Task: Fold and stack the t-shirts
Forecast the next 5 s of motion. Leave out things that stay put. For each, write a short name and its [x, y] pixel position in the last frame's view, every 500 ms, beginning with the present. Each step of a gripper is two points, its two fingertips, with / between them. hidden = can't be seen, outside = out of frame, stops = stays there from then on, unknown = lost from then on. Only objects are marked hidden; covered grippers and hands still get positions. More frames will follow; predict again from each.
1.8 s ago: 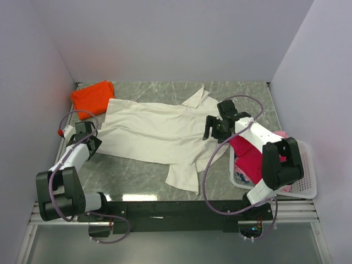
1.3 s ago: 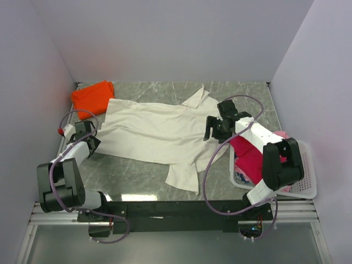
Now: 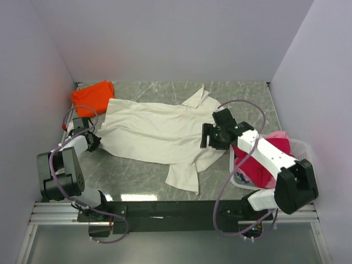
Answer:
robot's left gripper: [97, 145]/[97, 145] [100, 145]/[100, 145] [101, 145]/[101, 145] [102, 144]/[102, 144] [102, 144]/[102, 144] [102, 144]/[102, 144] [102, 144]/[102, 144] [102, 144]/[102, 144] [95, 128]/[95, 128] [89, 137]/[89, 137] [90, 141]/[90, 141]
robot's right gripper: [201, 146]/[215, 148] [199, 187]/[213, 188] [190, 188]/[203, 188] [185, 189]/[196, 188] [181, 188]/[191, 187] [187, 192]/[195, 191] [193, 195]/[201, 195] [194, 193]/[194, 193] [203, 180]/[203, 180] [201, 189]/[204, 187] [199, 202]/[210, 200]

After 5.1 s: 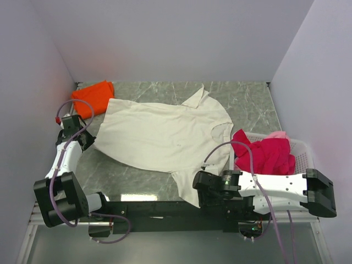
robot's left gripper: [91, 142]/[91, 142] [93, 141]/[93, 141] [93, 141]/[93, 141] [91, 139]/[91, 139] [82, 138]/[82, 138] [80, 142]/[80, 142] [88, 143]/[88, 143] [91, 134]/[91, 134] [95, 127]/[95, 127] [99, 124]/[99, 124] [93, 127]/[102, 118]
robot's right gripper: [200, 204]/[210, 203] [194, 205]/[203, 204] [199, 206]/[199, 206] [199, 197]/[199, 197] [211, 197]/[211, 197] [213, 194]/[213, 194] [214, 176]/[214, 176] [214, 154]/[214, 154] [215, 137]/[215, 137] [214, 136]/[214, 136] [209, 132]/[217, 133]

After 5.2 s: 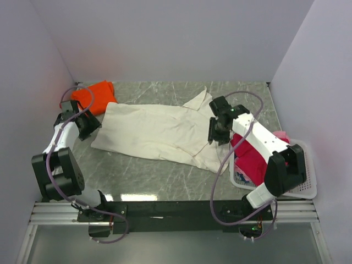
robot's left gripper: [90, 135]/[100, 126] [94, 146]/[101, 139] [97, 146]/[99, 143] [96, 146]/[96, 146] [91, 146]/[91, 146] [91, 146]/[91, 146] [88, 145]/[88, 145] [82, 147]/[90, 138] [96, 138]/[106, 130] [104, 139]/[114, 132] [104, 141]/[114, 134]
robot's right gripper: [210, 143]/[218, 144] [205, 159]/[213, 160] [205, 163]/[212, 164] [208, 168]/[215, 169] [208, 172]/[215, 173] [210, 174]/[210, 174] [214, 178]/[214, 178] [205, 160]/[211, 161] [186, 161]/[192, 161] [182, 165]/[188, 164] [185, 163]/[185, 163]

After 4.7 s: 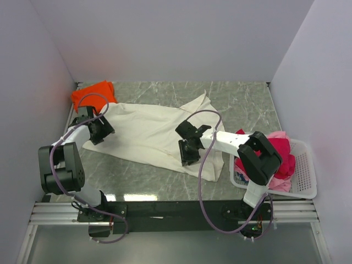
robot's left gripper: [104, 140]/[114, 132] [105, 143]/[115, 135] [105, 144]/[115, 137] [105, 144]/[115, 136] [106, 144]/[115, 136] [106, 143]/[115, 135] [106, 143]/[115, 135] [106, 142]/[116, 135] [106, 142]/[116, 134] [105, 143]/[115, 134] [103, 159]/[113, 148]
robot's right gripper: [183, 165]/[188, 164] [184, 161]/[184, 161] [181, 152]/[181, 152] [179, 147]/[179, 147] [179, 143]/[179, 143] [177, 137]/[177, 137] [174, 134]/[176, 133] [181, 135]/[185, 134] [198, 168]/[203, 168] [199, 170]/[203, 170] [206, 179]/[210, 180]

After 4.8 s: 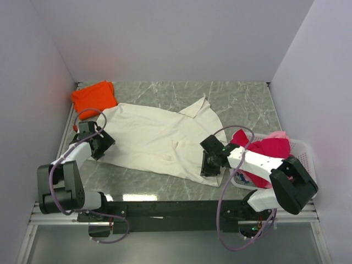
cream white t-shirt: [159, 140] [161, 142] [162, 143] [162, 149] [158, 159] stops
robot's left gripper: [103, 154]/[114, 143] [102, 150]/[112, 139] [114, 144]/[123, 134] [111, 152]/[119, 139] [106, 167]/[114, 153] [97, 138]/[108, 124] [97, 127]/[108, 116] [97, 125]/[108, 115] [97, 126]/[108, 116] [96, 126]/[108, 116] [100, 123]/[112, 117]
robot's right gripper: [202, 175]/[205, 175] [199, 161]/[203, 162] [192, 159]/[196, 159] [194, 169]/[197, 169] [194, 178]/[197, 178] [192, 148]/[196, 148] [200, 114]/[202, 114] [201, 109]/[204, 110] [198, 112]/[201, 113] [201, 112]/[201, 112] [201, 111]/[201, 111]

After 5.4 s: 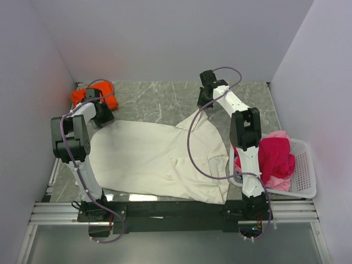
robot's left gripper: [102, 127]/[112, 122] [105, 126]/[113, 121] [110, 124]/[112, 124] [107, 119]/[107, 119] [100, 120]/[108, 118] [97, 127]/[104, 124] [102, 132]/[110, 129] [109, 140]/[116, 136] [105, 127]/[112, 122] [106, 131]/[113, 127] [108, 132]/[111, 130]
robot's right gripper: [201, 109]/[201, 109] [201, 110]/[201, 110] [201, 110]/[201, 110] [201, 110]/[201, 110] [201, 113]/[201, 113] [202, 116]/[202, 116] stops

